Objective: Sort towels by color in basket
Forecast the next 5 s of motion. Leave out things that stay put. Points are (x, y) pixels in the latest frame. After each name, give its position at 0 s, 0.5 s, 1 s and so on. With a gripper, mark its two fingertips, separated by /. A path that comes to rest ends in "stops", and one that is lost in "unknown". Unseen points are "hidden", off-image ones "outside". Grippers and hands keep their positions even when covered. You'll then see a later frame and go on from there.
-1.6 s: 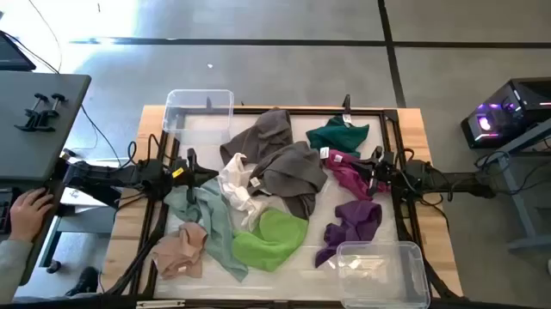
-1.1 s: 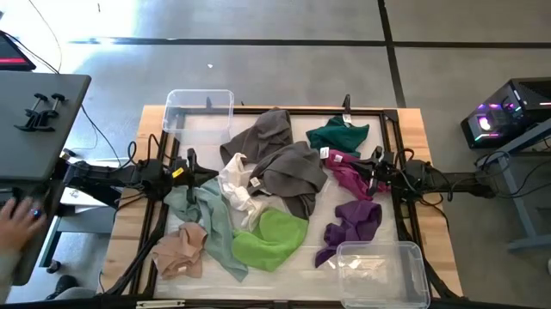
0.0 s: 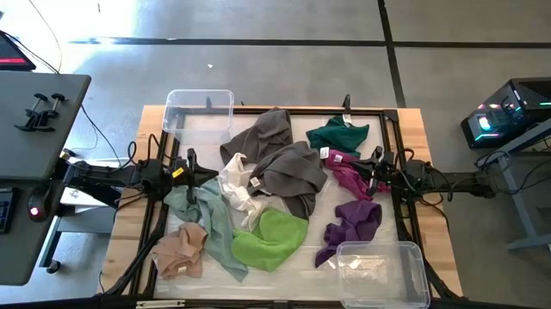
magenta towel: (352, 173) (352, 173) (352, 173) (352, 173) (352, 173) (355, 174) (357, 175) (360, 176) (358, 208) (356, 241) (360, 268)
robot's right gripper: (348, 162)/(348, 162) (348, 162)/(348, 162) (348, 162)/(348, 162) (348, 162)/(348, 162) (348, 164)/(348, 164) (345, 174)/(349, 166) (352, 179)/(364, 170) (352, 184)/(355, 181) (365, 183)/(366, 182) (352, 225)/(353, 224) (373, 274)/(373, 273)

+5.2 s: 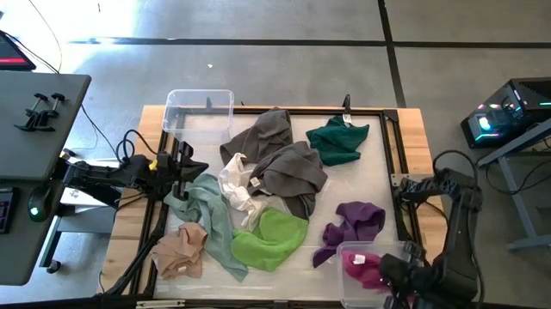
clear plastic bin: (382, 275) (382, 275) (382, 275) (382, 275) (382, 275) (382, 275) (382, 275) (381, 274) (368, 264) stops
robot's right gripper: (388, 275)/(388, 274) (384, 268)/(385, 267) (385, 271)/(389, 262) (384, 286)/(390, 274) (349, 233)/(352, 221) (338, 213)/(344, 198) (353, 222)/(360, 209) (348, 232)/(355, 220) (349, 225)/(355, 214) (354, 233)/(359, 220) (355, 256)/(355, 241)

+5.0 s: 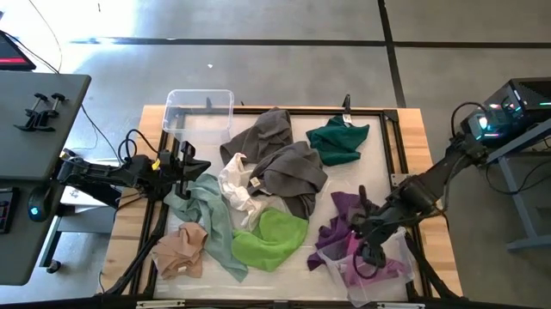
magenta towel: (371, 264) (365, 263) (359, 262) (355, 244) (363, 255) (367, 261) (369, 264) (370, 274) stops
purple towel: (342, 229) (343, 227) (344, 225) (347, 205) stops
clear plastic bin: (368, 264) (366, 262) (364, 260) (363, 243) (377, 260) (380, 266) (380, 267) (381, 275) stops
robot's right gripper: (355, 256)/(355, 241) (351, 270)/(348, 255) (344, 271)/(344, 270) (343, 269)/(343, 268) (351, 299)/(353, 287) (345, 252)/(347, 242) (332, 216)/(335, 208) (344, 237)/(346, 229) (336, 210)/(340, 198) (352, 200)/(360, 189) (352, 205)/(357, 199)

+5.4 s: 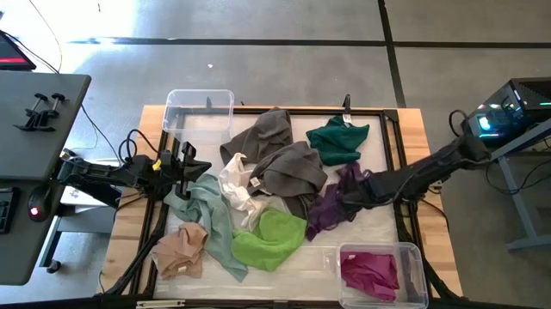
purple towel: (337, 202) (331, 208) (350, 238) (369, 269) (373, 275) (372, 276) stops
robot's right gripper: (349, 196)/(350, 195) (346, 207)/(346, 207) (382, 240)/(382, 240) (396, 254)/(396, 254) (390, 265)/(390, 265) (370, 271)/(373, 264) (380, 275)/(387, 267) (408, 259)/(420, 255) (380, 267)/(381, 266) (372, 269)/(374, 267) (382, 272)/(386, 269)

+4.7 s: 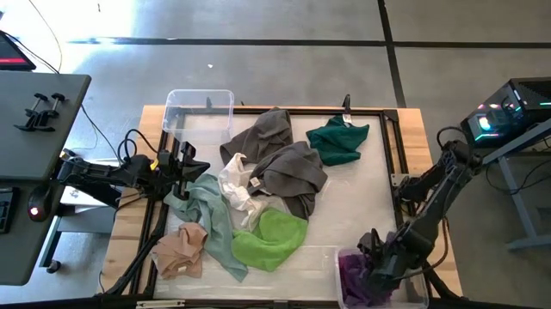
robot's right gripper: (370, 274)/(374, 270) (406, 261)/(409, 260) (388, 267)/(389, 266) (369, 290)/(369, 289) (378, 275)/(379, 274) (377, 269)/(378, 264) (380, 268)/(377, 257) (372, 267)/(372, 267) (375, 285)/(375, 285) (372, 283)/(372, 282) (370, 268)/(373, 261)

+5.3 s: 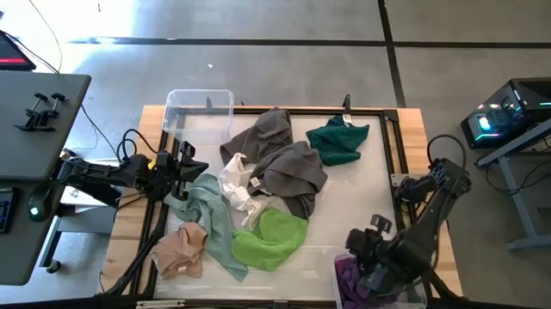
robot's right gripper: (354, 251)/(357, 242) (358, 254)/(359, 247) (363, 255)/(365, 249) (356, 258)/(359, 248) (338, 245)/(341, 235) (320, 247)/(321, 237) (319, 274)/(316, 264) (327, 259)/(326, 250) (327, 252)/(326, 244) (325, 271)/(323, 264) (334, 261)/(334, 261)

